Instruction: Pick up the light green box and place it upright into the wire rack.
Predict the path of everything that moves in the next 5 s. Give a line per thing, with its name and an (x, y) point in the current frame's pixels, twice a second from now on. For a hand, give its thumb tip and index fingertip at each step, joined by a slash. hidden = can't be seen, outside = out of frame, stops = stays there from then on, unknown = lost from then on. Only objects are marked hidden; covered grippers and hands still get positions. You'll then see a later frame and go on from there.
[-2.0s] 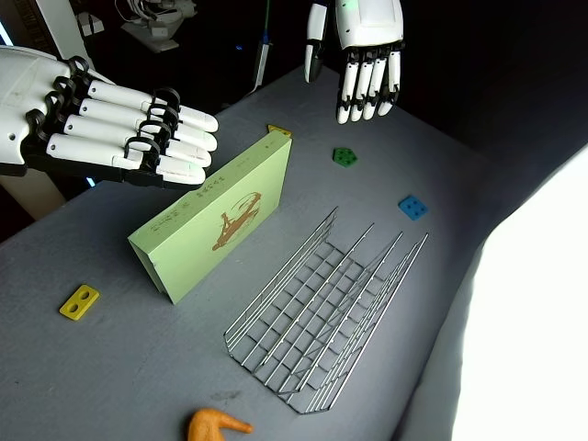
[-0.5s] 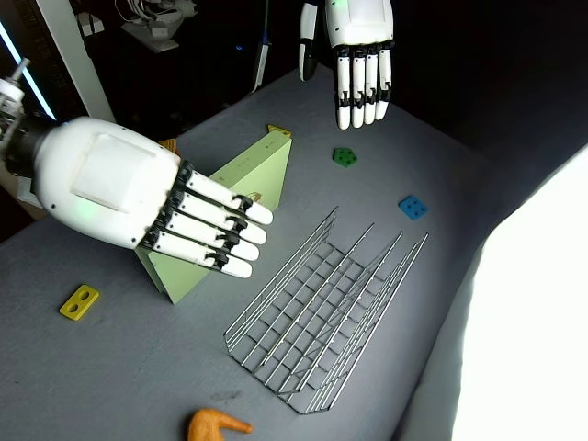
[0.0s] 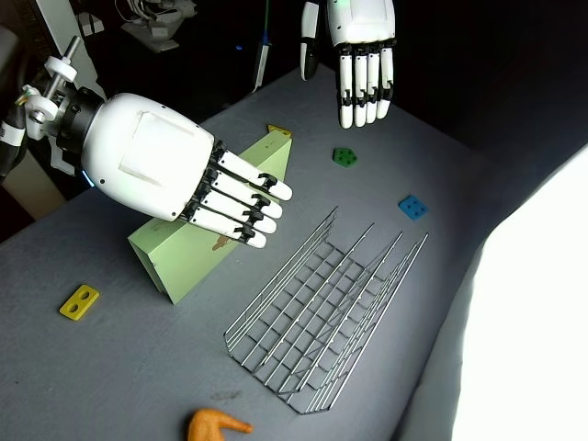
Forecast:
light green box: (216, 213) (216, 213) (196, 204) (200, 205) (215, 210) (237, 210) (257, 194) (275, 202) (277, 220) (277, 222) (284, 225)
left robot hand: (187, 170)/(290, 194) (190, 175)/(281, 203) (193, 175)/(241, 196) (190, 172)/(248, 192) (202, 165)/(272, 185) (224, 155)/(301, 170) (246, 141)/(318, 147) (263, 150)/(334, 156) (266, 173)/(337, 182) (266, 175)/(337, 186) (274, 184)/(345, 197)
right robot hand: (305, 78)/(346, 127) (303, 79)/(343, 128) (305, 78)/(345, 128) (302, 79)/(341, 128) (303, 79)/(344, 127) (306, 76)/(351, 125) (309, 72)/(360, 123) (313, 75)/(366, 122) stops

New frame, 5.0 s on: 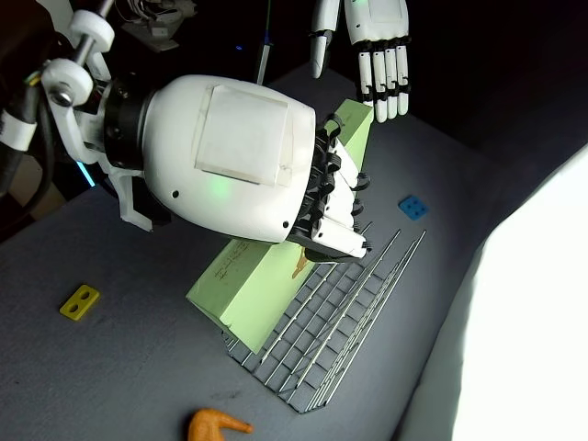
light green box: (284, 225) (291, 228) (292, 231) (294, 233) (295, 236) (289, 256) (283, 270) (288, 277) (299, 277) stops
left robot hand: (274, 184)/(345, 197) (283, 192)/(353, 206) (285, 195)/(356, 209) (286, 197)/(356, 210) (287, 199)/(356, 212) (284, 221)/(346, 235) (278, 240)/(337, 253) (277, 246)/(348, 260) (268, 236)/(345, 256) (236, 211)/(291, 249) (205, 187)/(236, 241)
right robot hand: (316, 77)/(368, 123) (316, 77)/(368, 123) (317, 78)/(368, 123) (317, 78)/(368, 123) (317, 78)/(368, 123) (318, 77)/(369, 123) (318, 78)/(369, 123) (318, 78)/(370, 123) (319, 77)/(368, 119) (319, 77)/(361, 109) (320, 77)/(354, 100)

